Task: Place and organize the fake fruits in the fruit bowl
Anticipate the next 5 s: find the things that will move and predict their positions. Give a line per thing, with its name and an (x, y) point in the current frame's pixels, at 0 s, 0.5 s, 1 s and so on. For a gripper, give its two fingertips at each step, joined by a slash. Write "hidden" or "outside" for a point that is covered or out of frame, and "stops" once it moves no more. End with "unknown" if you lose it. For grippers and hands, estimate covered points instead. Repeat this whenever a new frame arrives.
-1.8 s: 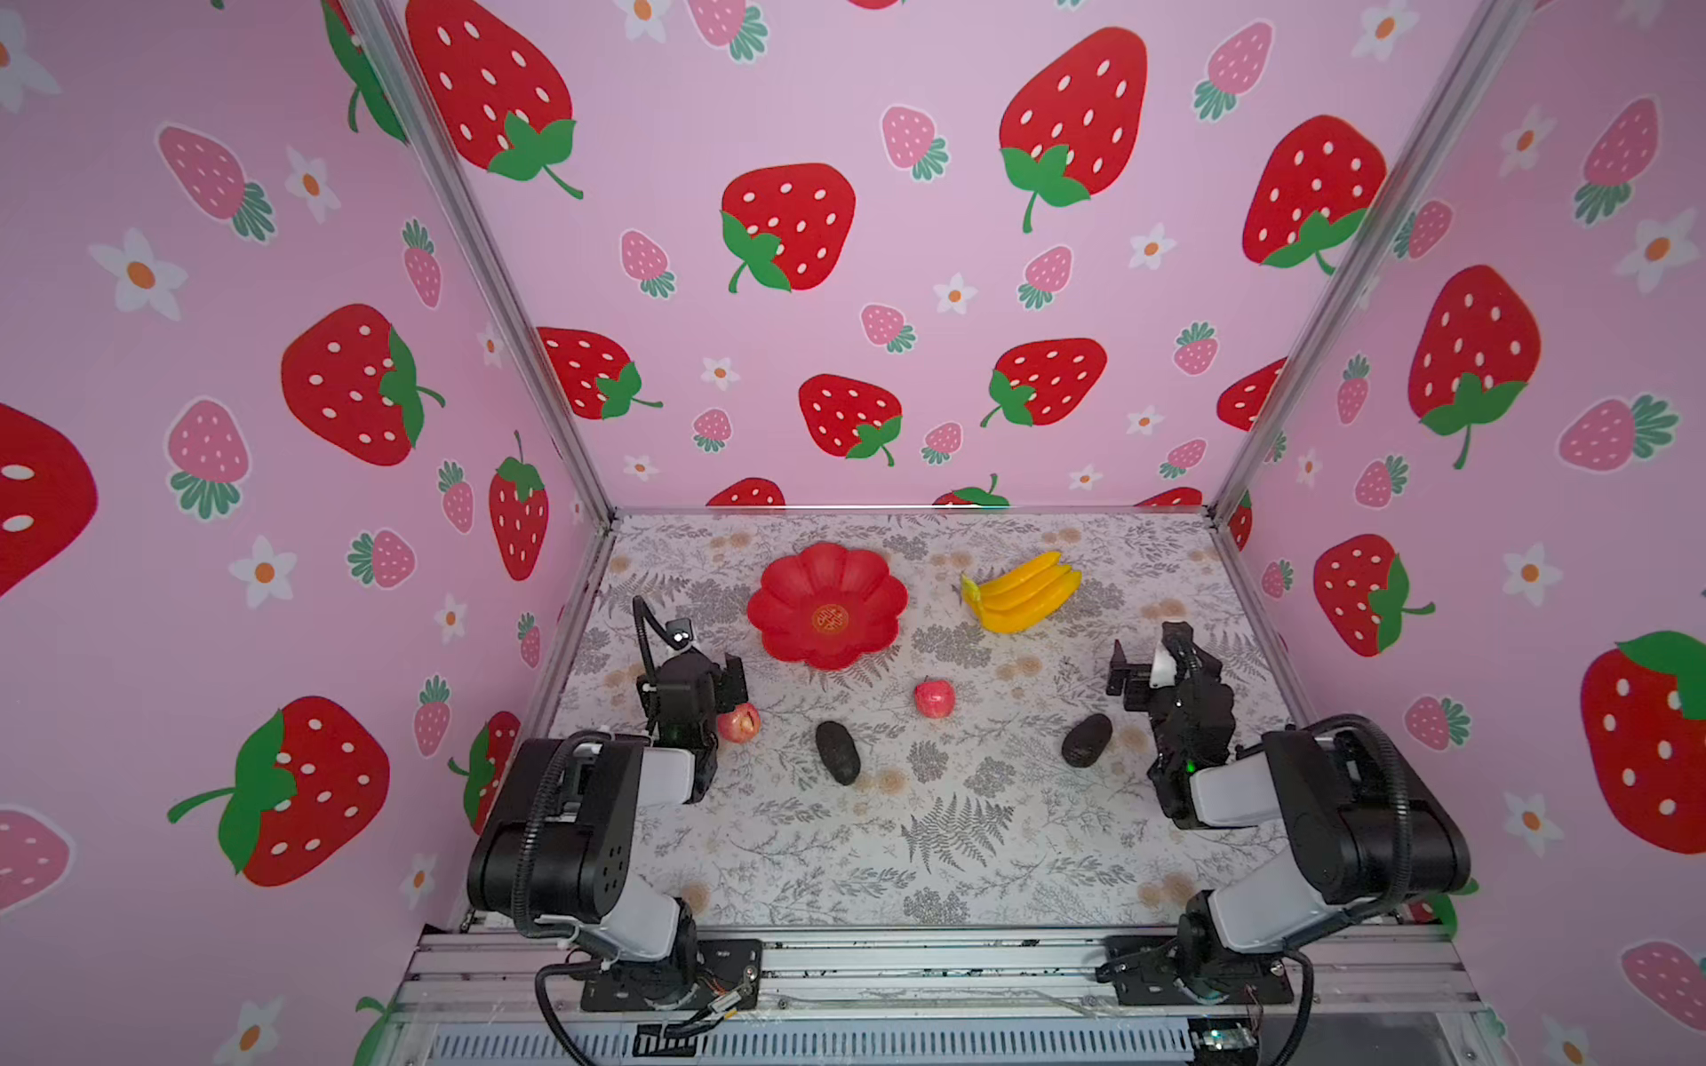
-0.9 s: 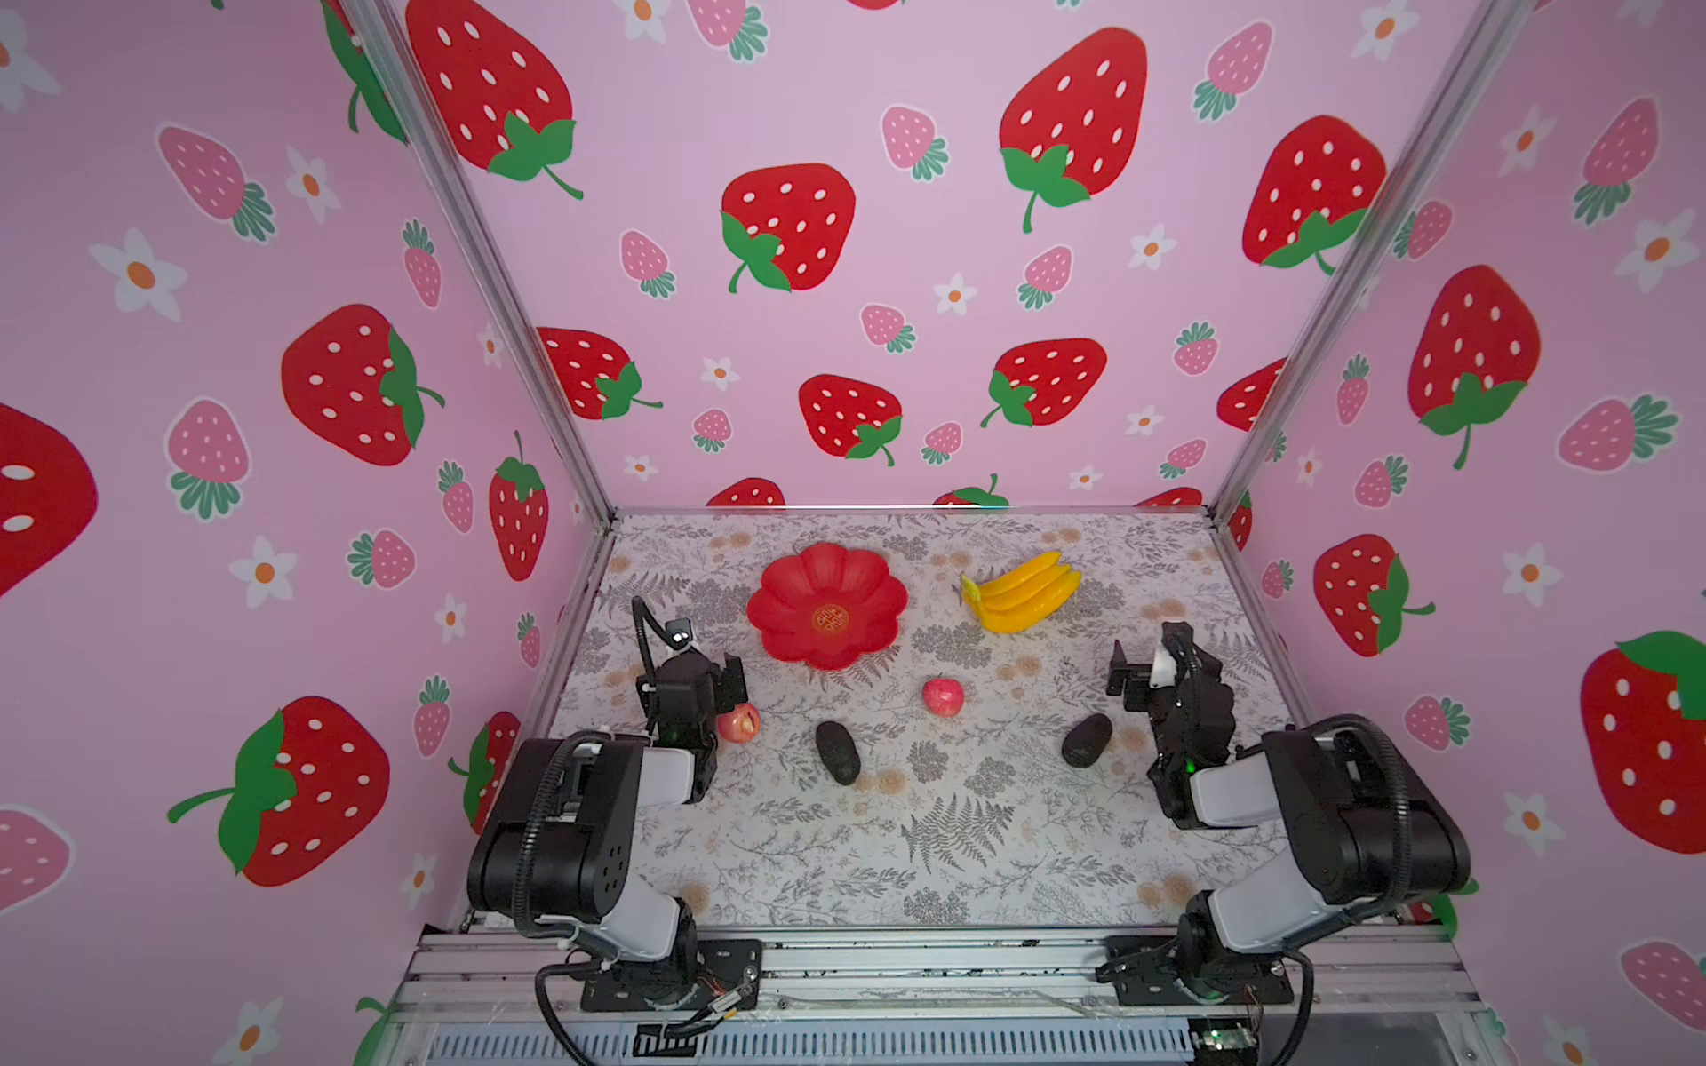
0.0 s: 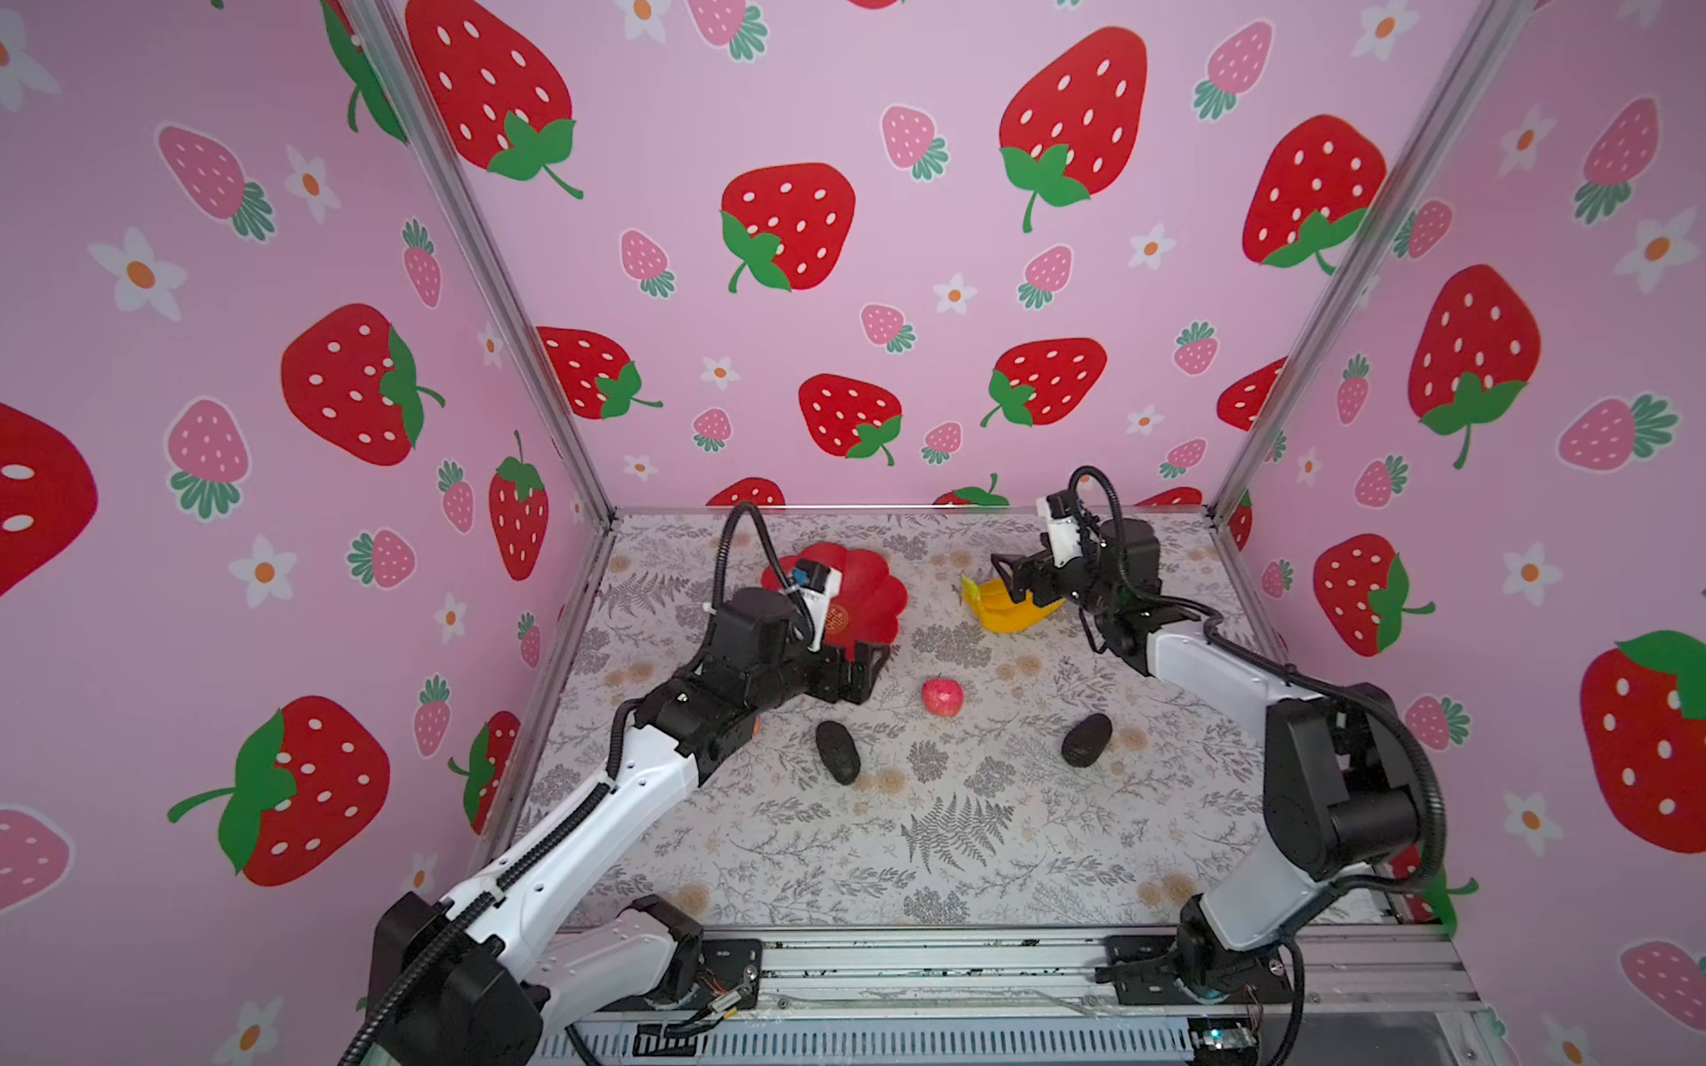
yellow banana bunch: (1024, 592) (1024, 592) (1016, 593) (919, 588) (844, 600) (833, 610) stops
pinkish-red apple: (941, 696) (943, 694) (940, 694) (940, 692) (939, 692) (941, 694) (944, 696) (944, 696) (944, 696) (940, 694) (907, 622)
robot's left gripper: (825, 628)/(884, 647) (828, 673)/(884, 713) (811, 676)/(868, 717) (731, 678)/(801, 704) (697, 673)/(770, 684) (681, 674)/(755, 678) (689, 673)/(761, 677) (754, 674)/(814, 689) (811, 692)/(869, 719) (801, 687)/(861, 713) (769, 661)/(832, 691)
robot's right gripper: (992, 556)/(1036, 541) (948, 585)/(981, 574) (961, 582)/(968, 579) (864, 576)/(867, 572) (799, 612)/(802, 609) (787, 619)/(791, 614) (777, 624)/(794, 603) (868, 638)/(915, 611) (926, 698)/(977, 689) (928, 697)/(960, 693) (895, 635)/(923, 624)

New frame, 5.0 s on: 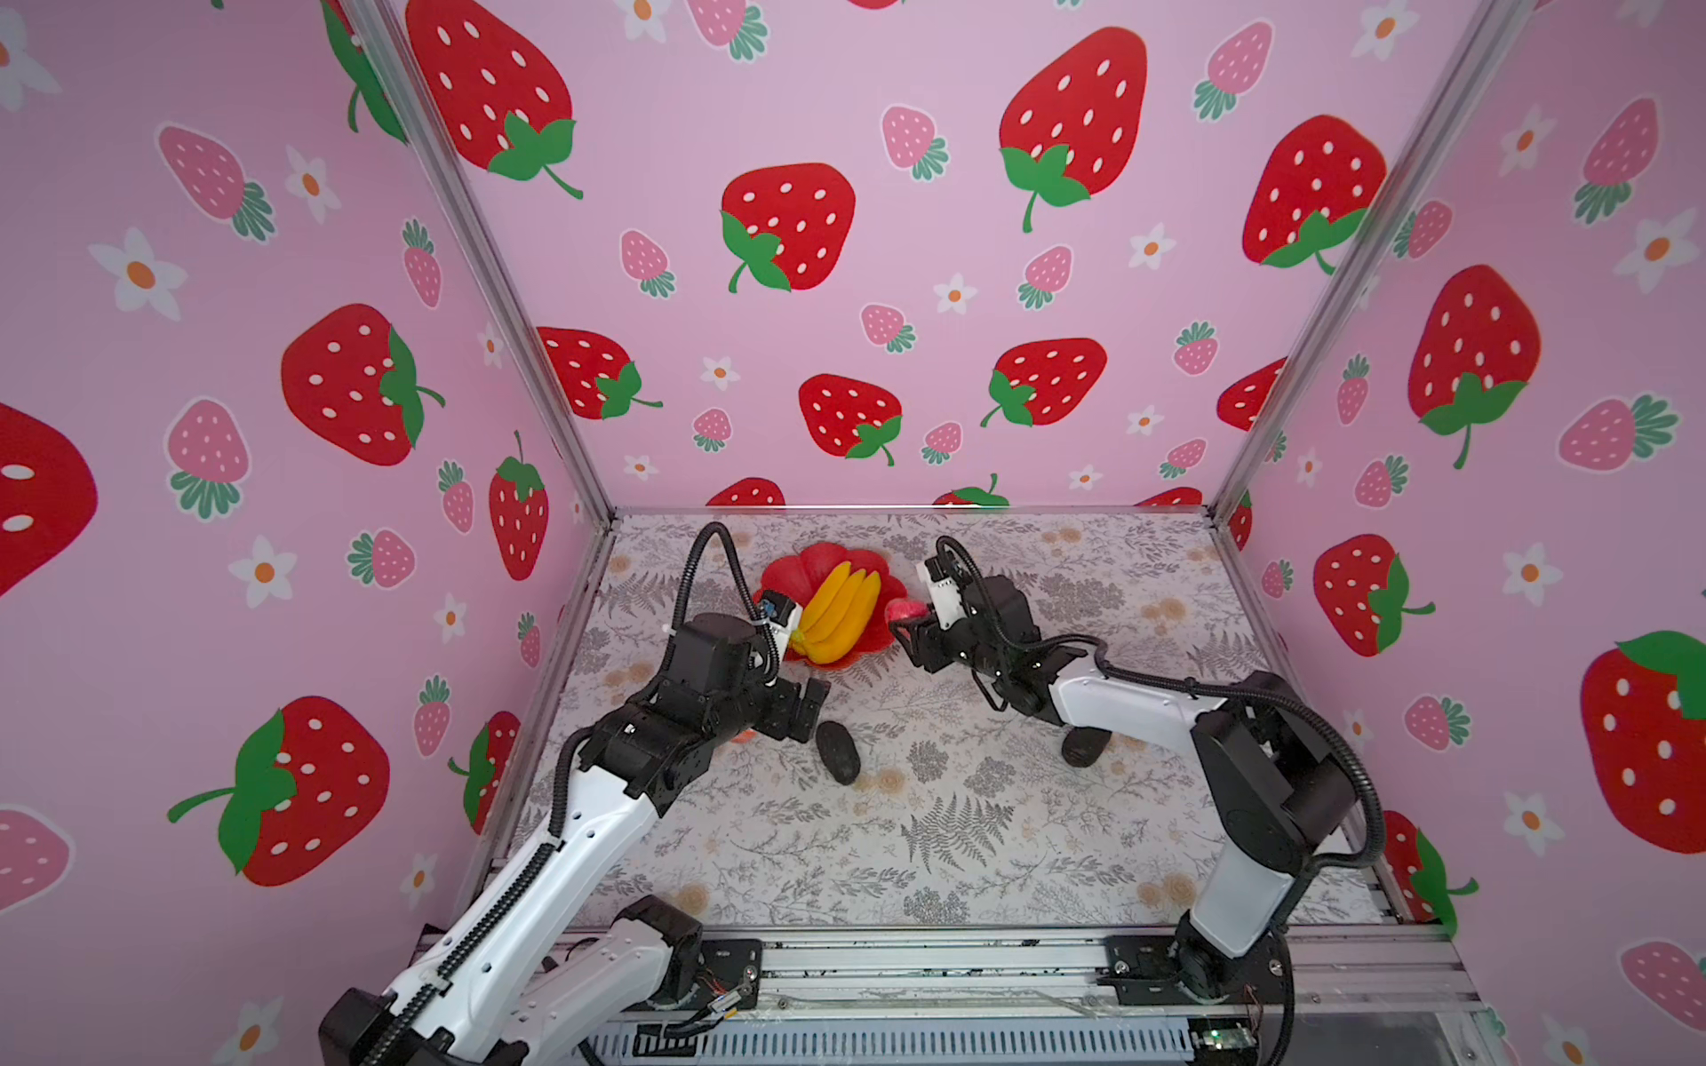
pinkish-red apple: (904, 616) (883, 608) (866, 616) stops
red and yellow apple: (738, 720) (738, 720) (738, 720) (738, 720) (738, 720) hidden (738, 720) (741, 717) (726, 610) (752, 594) (771, 594)
robot's left gripper: (766, 659)/(829, 688) (743, 652)/(808, 672) (742, 650)/(806, 666) (740, 650)/(804, 665) (721, 652)/(789, 662) (707, 741)/(763, 710) (716, 732)/(759, 696) (725, 725)/(752, 701) (711, 615)/(732, 588) (746, 584)/(759, 556) (768, 607)/(783, 581)
robot's right gripper: (891, 626)/(919, 614) (866, 621)/(892, 604) (853, 626)/(879, 607) (852, 638)/(881, 615) (844, 629)/(885, 596) (866, 726)/(908, 676) (866, 786)/(901, 729) (870, 785)/(906, 729) (890, 737)/(930, 690) stops

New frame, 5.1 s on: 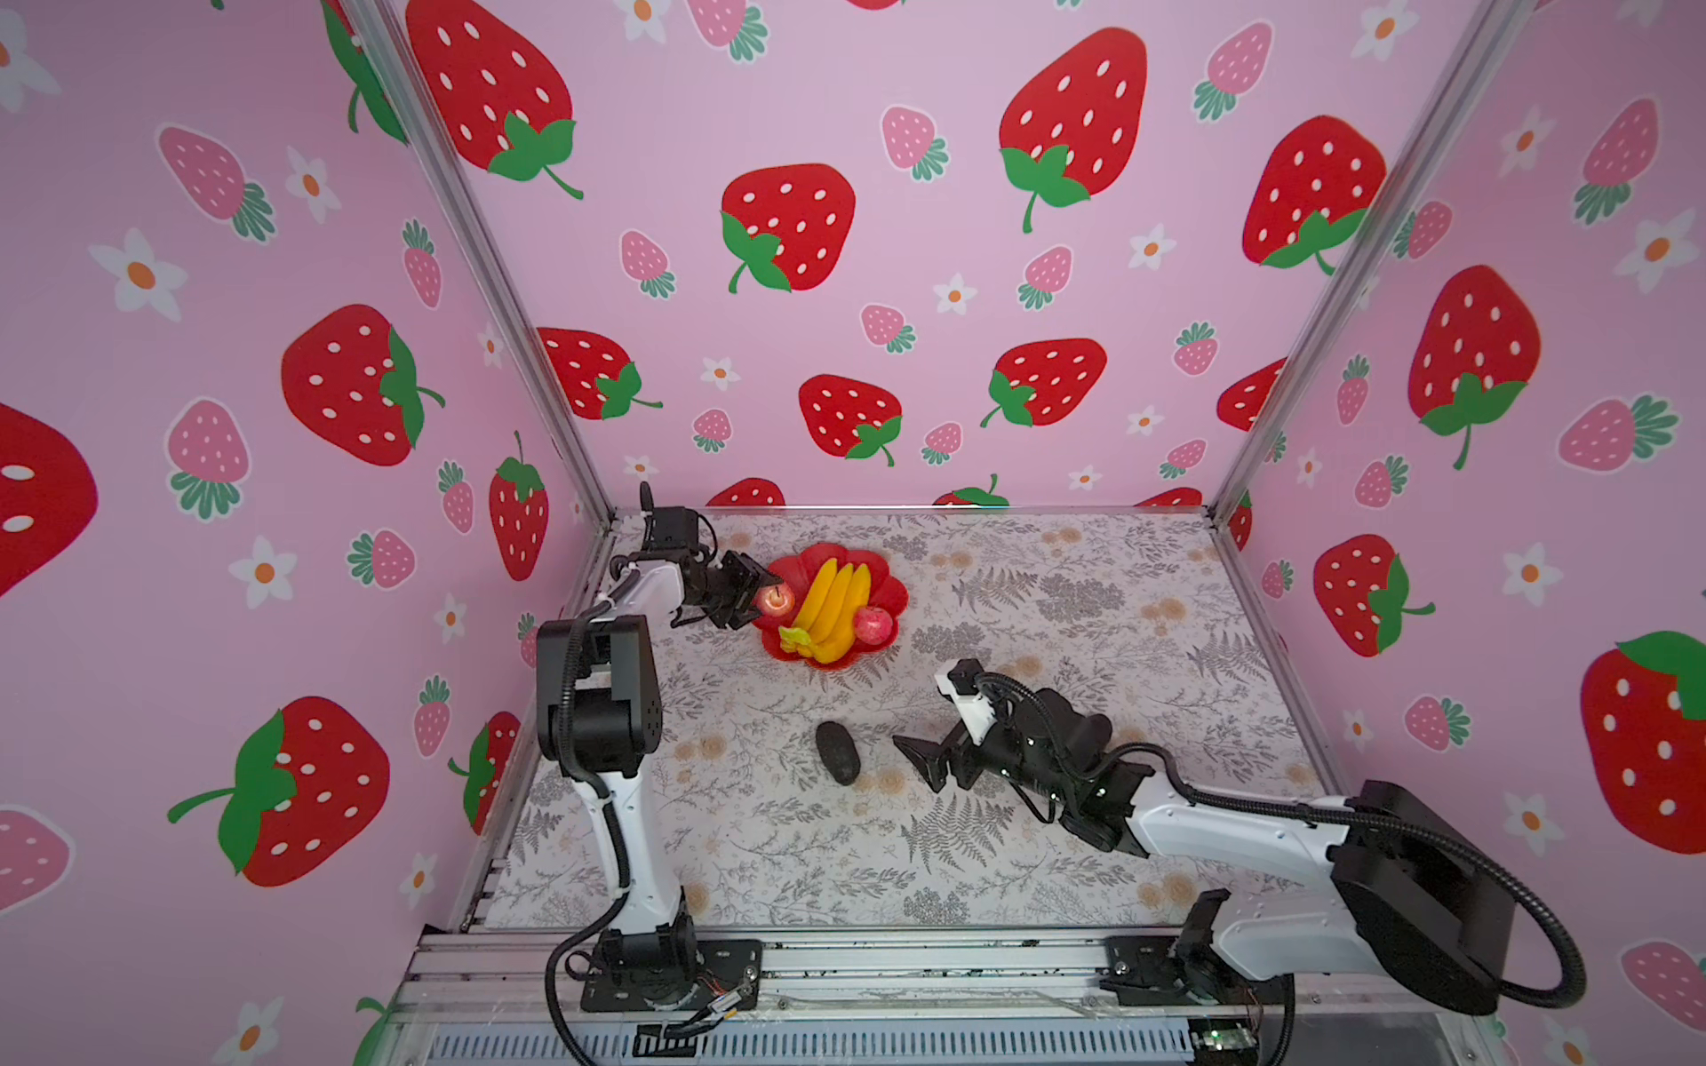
dark green avocado: (837, 752) (837, 752) (837, 752) (837, 752) (838, 735) (827, 594) (809, 572) (808, 562) (798, 579) stops
robot's left gripper: (769, 607)/(783, 581) (774, 608)/(791, 581) (760, 590)/(786, 555) (703, 646)/(754, 610) (706, 708)/(762, 684) (711, 653)/(766, 636) (712, 631)/(766, 620) (708, 631)/(762, 619) (705, 628)/(759, 616) (705, 628)/(759, 617) (798, 656)/(847, 666)
robot's right gripper: (894, 739)/(935, 695) (900, 738)/(943, 695) (841, 757)/(880, 712) (802, 757)/(831, 725) (816, 756)/(835, 736) (806, 564)/(827, 551) (786, 556)/(805, 548) (789, 540)/(809, 538) (786, 543)/(816, 542) (784, 532)/(815, 529) (949, 575)/(1000, 583)

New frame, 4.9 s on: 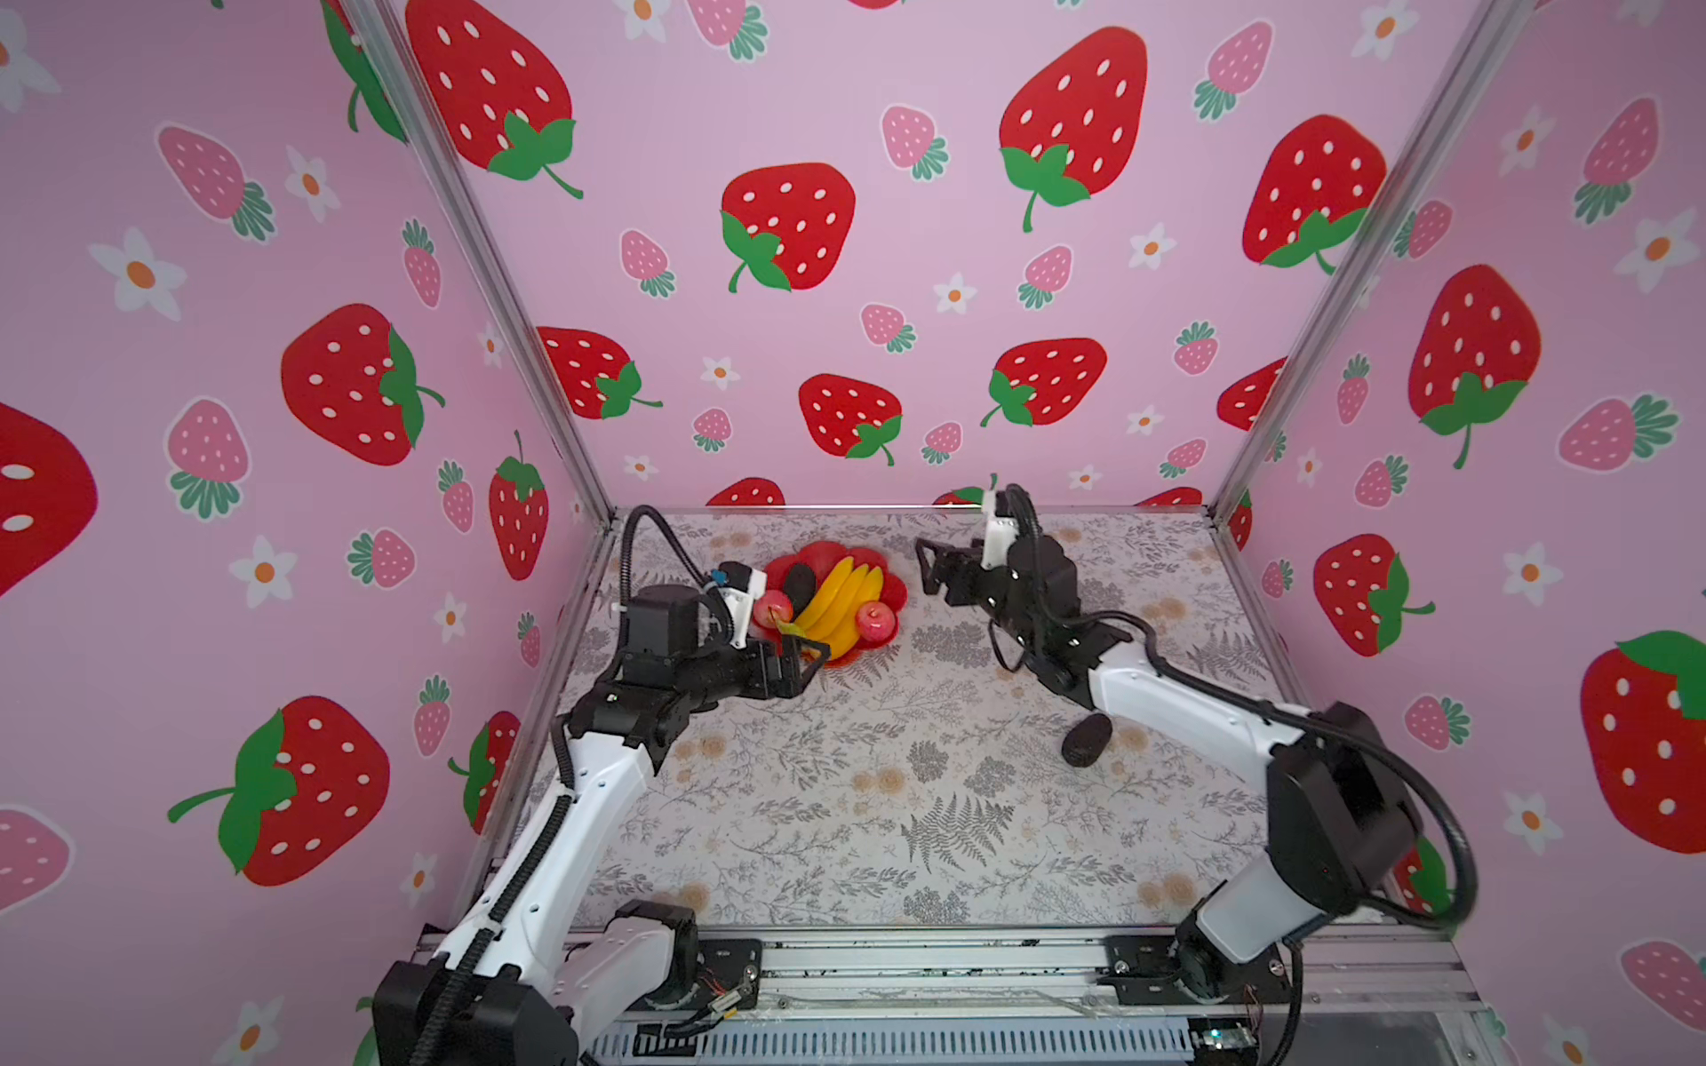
dark brown avocado: (1085, 738) (1085, 738) (1084, 738) (1050, 705) (918, 569) (854, 552) (821, 553) (827, 565) stops
robot's left gripper: (776, 645)/(826, 650) (846, 690)/(891, 717) (846, 689)/(891, 717) (818, 663)/(865, 687) (740, 633)/(792, 633) (728, 632)/(780, 628) (726, 631)/(777, 625) (725, 631)/(776, 625) (661, 651)/(723, 632) (646, 733)/(713, 714) (655, 676)/(717, 661)
robot's right gripper: (915, 542)/(965, 546) (1040, 709)/(1099, 727) (1063, 733)/(1121, 761) (1056, 723)/(1087, 736) (884, 544)/(908, 545) (813, 539)/(835, 538) (809, 543)/(833, 544) (808, 541)/(838, 542) (886, 513)/(935, 514) (1111, 677)/(1179, 687) (1135, 676)/(1204, 689)

